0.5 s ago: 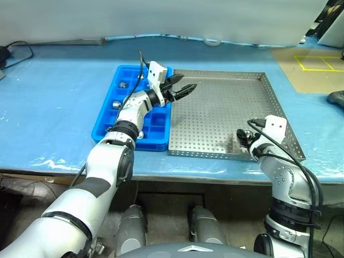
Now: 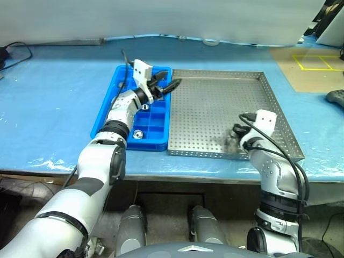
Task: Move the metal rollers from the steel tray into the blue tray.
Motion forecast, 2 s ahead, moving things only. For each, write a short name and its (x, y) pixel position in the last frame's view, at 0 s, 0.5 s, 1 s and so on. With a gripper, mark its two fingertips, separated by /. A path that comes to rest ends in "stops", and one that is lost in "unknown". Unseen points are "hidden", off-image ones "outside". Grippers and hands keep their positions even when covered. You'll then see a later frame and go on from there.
metal roller: (236, 133) (176, 93) (169, 111) (161, 116) (159, 115)
left gripper: (168, 71)/(181, 80) (116, 68)/(132, 69) (116, 66)/(133, 68) (120, 64)/(137, 68) (124, 66)/(140, 71)
right gripper: (233, 128)/(240, 132) (171, 89)/(176, 90) (176, 100)/(181, 98) (172, 107)/(177, 106) (163, 112)/(169, 110)

